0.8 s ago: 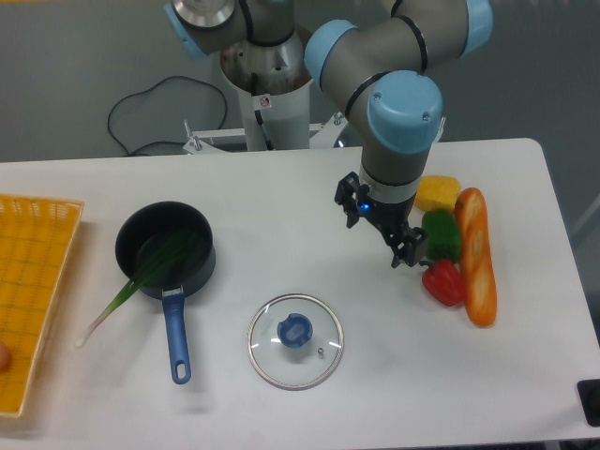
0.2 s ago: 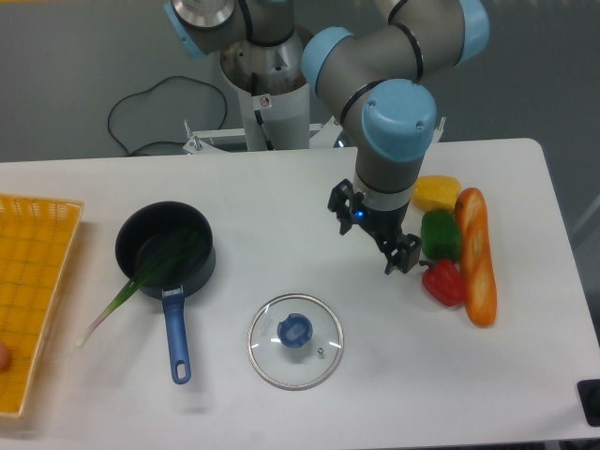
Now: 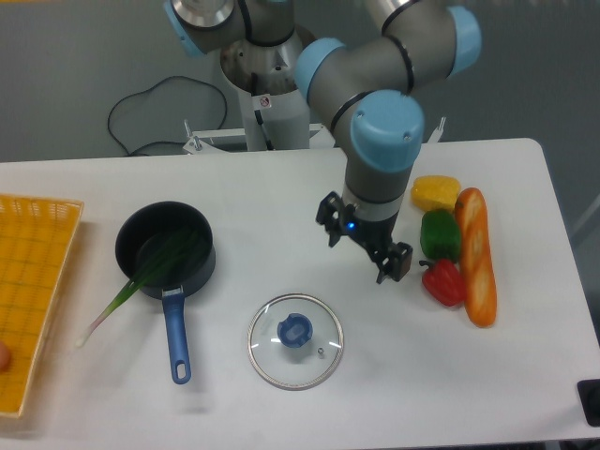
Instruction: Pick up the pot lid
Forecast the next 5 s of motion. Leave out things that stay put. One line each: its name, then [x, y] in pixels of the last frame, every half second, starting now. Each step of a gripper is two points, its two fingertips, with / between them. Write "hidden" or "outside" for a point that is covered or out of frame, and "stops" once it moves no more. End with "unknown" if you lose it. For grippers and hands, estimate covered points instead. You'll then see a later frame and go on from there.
gripper: [380, 277]/[335, 245] [362, 289]/[316, 262] [335, 299]/[290, 272] [332, 313]/[286, 292] [327, 326]/[282, 304] [321, 339]/[276, 317] [317, 341]/[273, 319] [315, 341]/[274, 320] [310, 340]/[278, 324] [306, 339]/[282, 326] [300, 338]/[282, 328]

